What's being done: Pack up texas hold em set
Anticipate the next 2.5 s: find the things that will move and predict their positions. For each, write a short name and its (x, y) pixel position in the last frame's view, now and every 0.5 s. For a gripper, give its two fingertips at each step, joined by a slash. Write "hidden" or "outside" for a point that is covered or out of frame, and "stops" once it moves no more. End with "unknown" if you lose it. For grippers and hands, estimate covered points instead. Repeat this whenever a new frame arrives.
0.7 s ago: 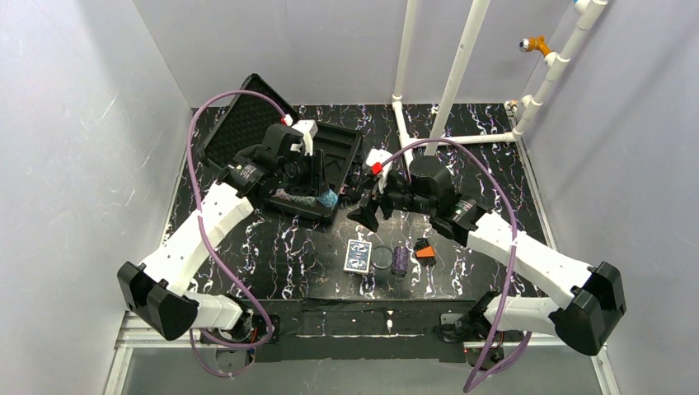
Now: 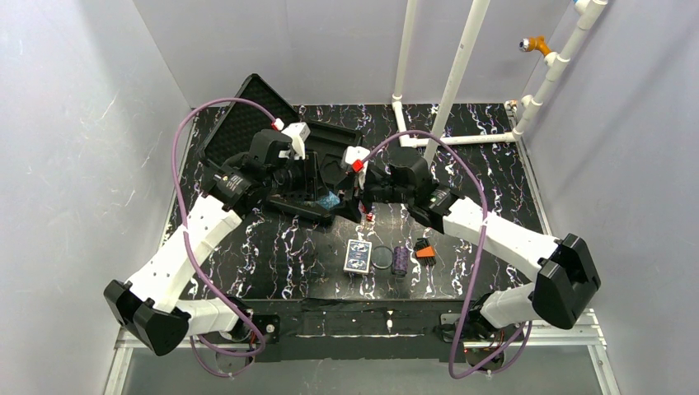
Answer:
light blue poker chip stack: (328, 201) (327, 201) (326, 200) (325, 200) (319, 190) (309, 176)
robot's left gripper: (318, 189)/(329, 190) (319, 190)/(330, 191) (318, 189)/(329, 190) (315, 187)/(328, 188) (278, 188)/(311, 190) (238, 223)/(273, 226)
robot's right gripper: (328, 211)/(334, 187) (322, 210)/(327, 189) (320, 211)/(325, 191) (318, 207)/(322, 191) (320, 204)/(325, 189) (309, 184)/(317, 171)

